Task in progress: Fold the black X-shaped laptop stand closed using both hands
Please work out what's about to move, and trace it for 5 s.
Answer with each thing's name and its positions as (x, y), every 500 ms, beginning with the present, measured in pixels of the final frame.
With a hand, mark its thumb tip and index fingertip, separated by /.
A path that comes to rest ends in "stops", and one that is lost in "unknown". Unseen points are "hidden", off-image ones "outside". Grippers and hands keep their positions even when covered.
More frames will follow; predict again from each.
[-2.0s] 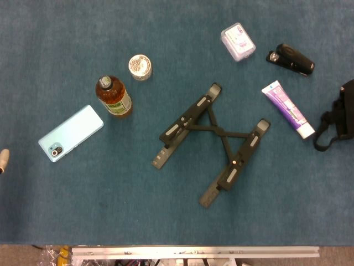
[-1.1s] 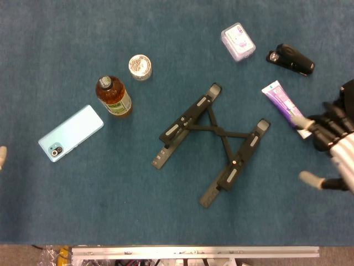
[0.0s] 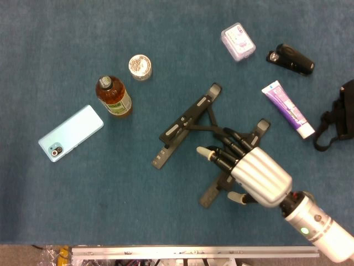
black folding laptop stand: (213, 140) (213, 137) (215, 131) (218, 126) (222, 121) stops
left robot hand: outside outside (1, 143)/(0, 105) (6, 141)/(1, 102) (10, 140)/(4, 101) (11, 140)/(6, 101) (8, 141)/(2, 102) (6, 142)/(0, 103) (1, 143)/(0, 104) outside outside
right robot hand: (229, 194)/(197, 149) (223, 181)/(194, 140) (232, 157)/(210, 118) (260, 131)/(246, 86) (280, 116)/(272, 68) (286, 114)/(280, 65) (271, 128)/(264, 78) (238, 165)/(222, 116) (198, 174)/(178, 123) (178, 155)/(162, 103) (179, 139)/(167, 88)

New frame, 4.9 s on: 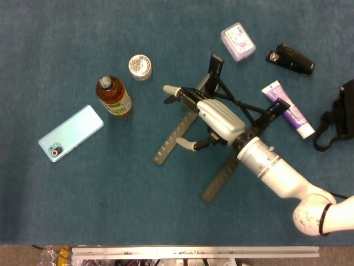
right robot hand: (177, 140)/(164, 88) (187, 136)/(176, 87) (196, 129)/(188, 79) (195, 127)/(189, 78) (187, 128)/(181, 80) (188, 127)/(183, 79) (201, 141)/(192, 91) (229, 170)/(213, 120) (250, 173)/(235, 124) (257, 171)/(243, 122) (253, 172)/(239, 124)

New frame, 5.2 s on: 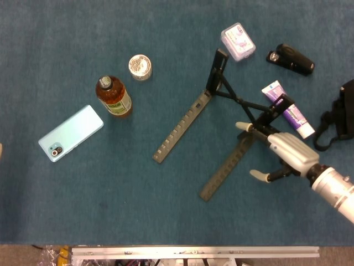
black folding laptop stand: (225, 119) (226, 119) (226, 119) (226, 119) (223, 121) (215, 130) (212, 137) stops
left robot hand: (1, 145)/(0, 105) (2, 144)/(0, 105) (1, 145)/(0, 105) (5, 144)/(0, 105) (2, 145)/(0, 105) (3, 144)/(0, 105) (10, 143)/(4, 103) (25, 152)/(23, 112) (47, 171)/(49, 131) (88, 181)/(97, 144) (118, 178)/(127, 144)
right robot hand: (251, 172)/(236, 125) (257, 168)/(246, 119) (264, 173)/(248, 117) (282, 151)/(275, 91) (273, 161)/(261, 103) (268, 195)/(246, 138) (263, 206)/(236, 152) (268, 201)/(239, 153) (271, 203)/(240, 158) (275, 203)/(240, 162) (276, 195)/(237, 155)

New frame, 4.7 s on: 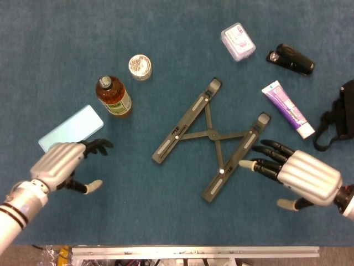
left robot hand: (101, 182)/(113, 146) (129, 175)/(136, 142) (152, 164)/(155, 135) (167, 154)/(169, 126) (174, 150)/(175, 121) (173, 149)/(173, 119) (171, 155)/(171, 125) (176, 158)/(178, 129) (178, 159)/(180, 131) (179, 161)/(181, 133) (180, 165)/(182, 137)
right robot hand: (278, 202)/(240, 163) (276, 190)/(236, 150) (274, 179)/(234, 140) (270, 172)/(231, 133) (263, 168)/(225, 131) (256, 166)/(218, 131) (253, 165)/(215, 129) (244, 162)/(207, 128) (245, 161)/(208, 128) (240, 157)/(202, 125) (231, 154)/(194, 122)

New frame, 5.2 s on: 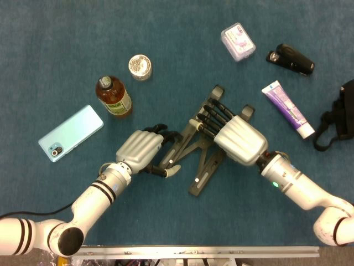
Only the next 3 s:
black folding laptop stand: (206, 140) (202, 141) (198, 141) (195, 142) stops
left robot hand: (180, 166)/(182, 138) (180, 171)/(183, 143) (181, 175)/(184, 146) (177, 172)/(181, 141) (149, 164)/(152, 131) (101, 145)/(98, 108) (52, 125)/(40, 88)
right robot hand: (227, 153)/(190, 121) (218, 151)/(181, 118) (209, 149)/(172, 116) (207, 149)/(172, 115) (243, 136)/(213, 94) (301, 132)/(282, 81) (339, 137)/(332, 81)

